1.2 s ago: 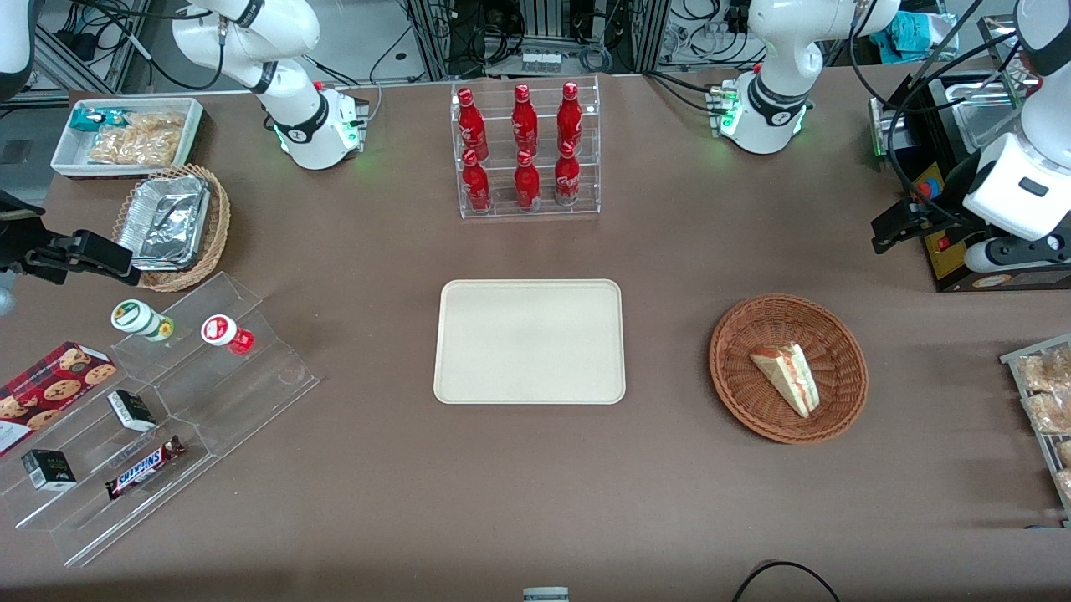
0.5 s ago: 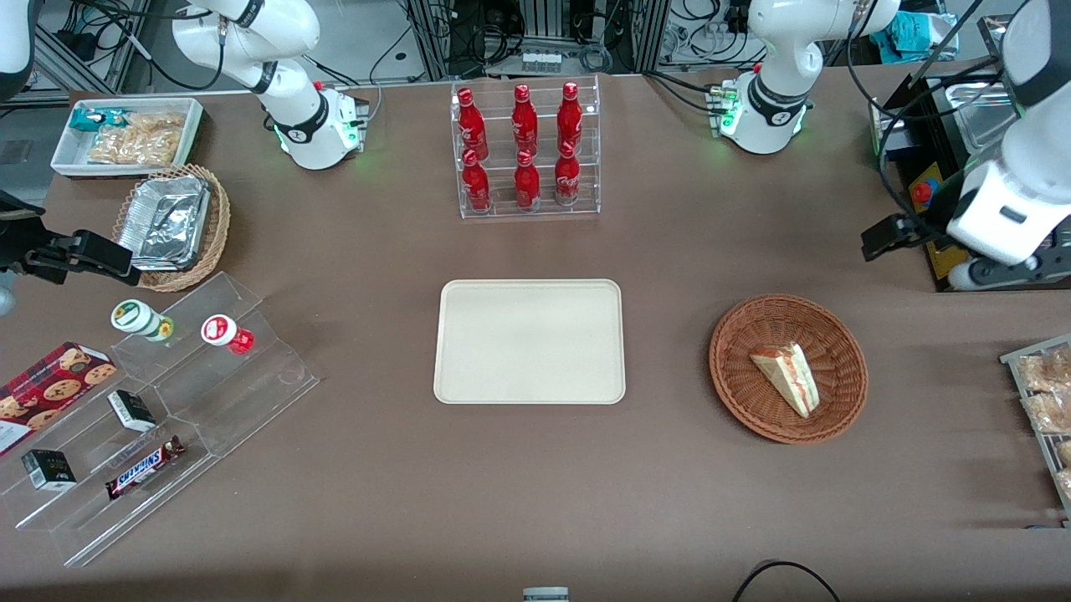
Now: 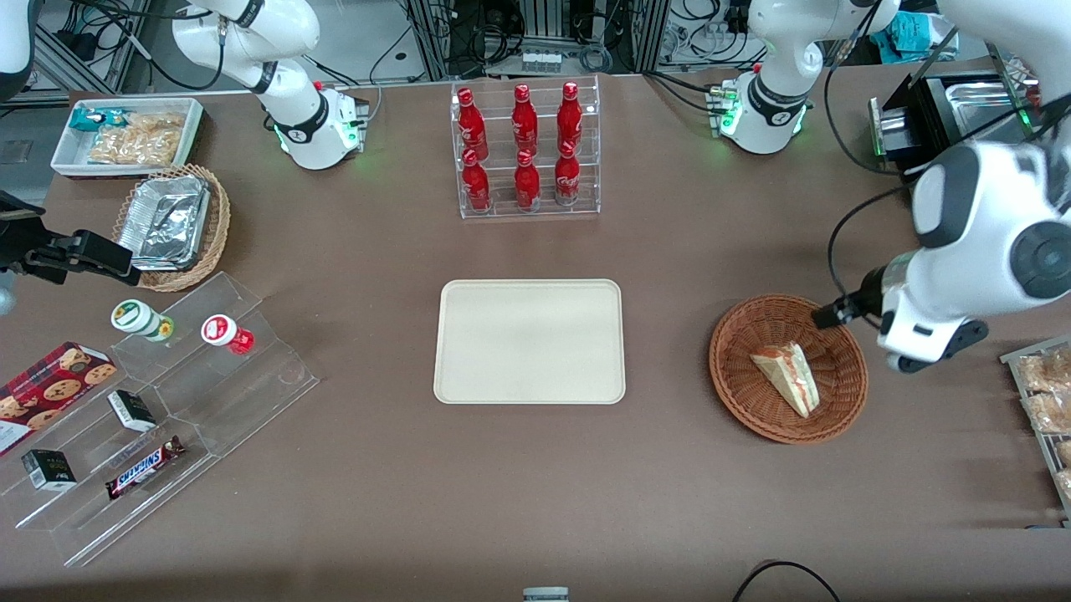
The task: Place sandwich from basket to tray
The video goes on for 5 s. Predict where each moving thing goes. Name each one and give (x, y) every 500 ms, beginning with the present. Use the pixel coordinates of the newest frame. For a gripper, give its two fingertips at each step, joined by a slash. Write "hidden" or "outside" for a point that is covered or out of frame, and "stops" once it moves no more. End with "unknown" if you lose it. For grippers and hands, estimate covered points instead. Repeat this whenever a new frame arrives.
triangular sandwich: (787, 376) (787, 376) (787, 376) (785, 379) (746, 376) (652, 357) (577, 342) (538, 338) stops
gripper: (817, 316)/(865, 292) (778, 370)/(813, 340) (766, 380)/(798, 351) (768, 377)/(786, 361) (761, 365)/(770, 359) (632, 331)/(644, 328) (557, 324)/(569, 322) (532, 323)/(544, 322) (516, 330)/(551, 328) (588, 348)/(638, 340) (728, 334)/(781, 329)

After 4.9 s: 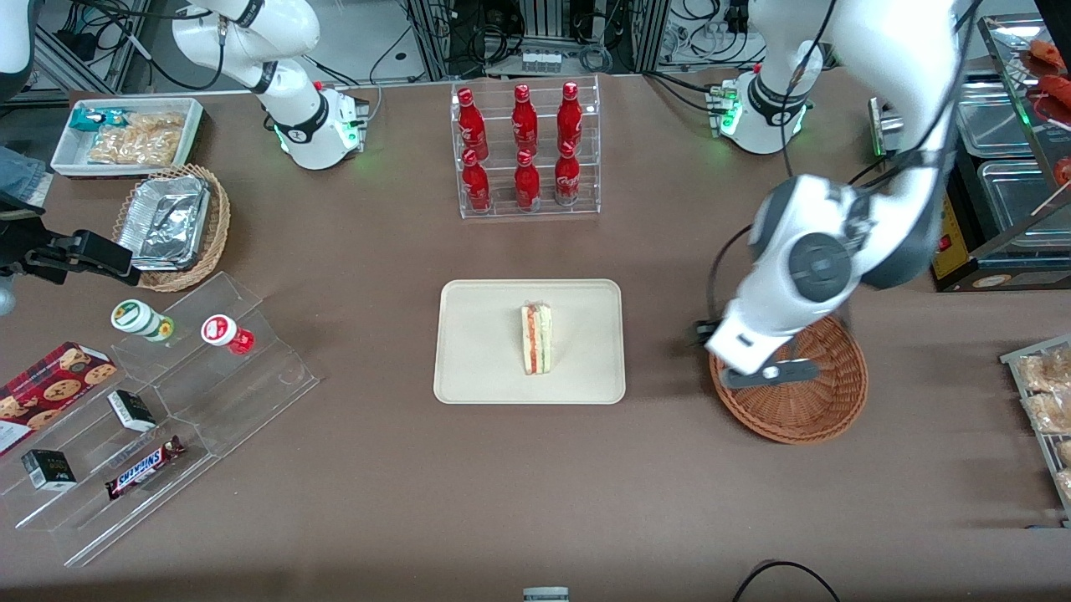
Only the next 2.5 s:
gripper: (705, 342)/(758, 336) (810, 291)/(867, 286) (849, 265)/(911, 259) (874, 251)/(943, 245) stops

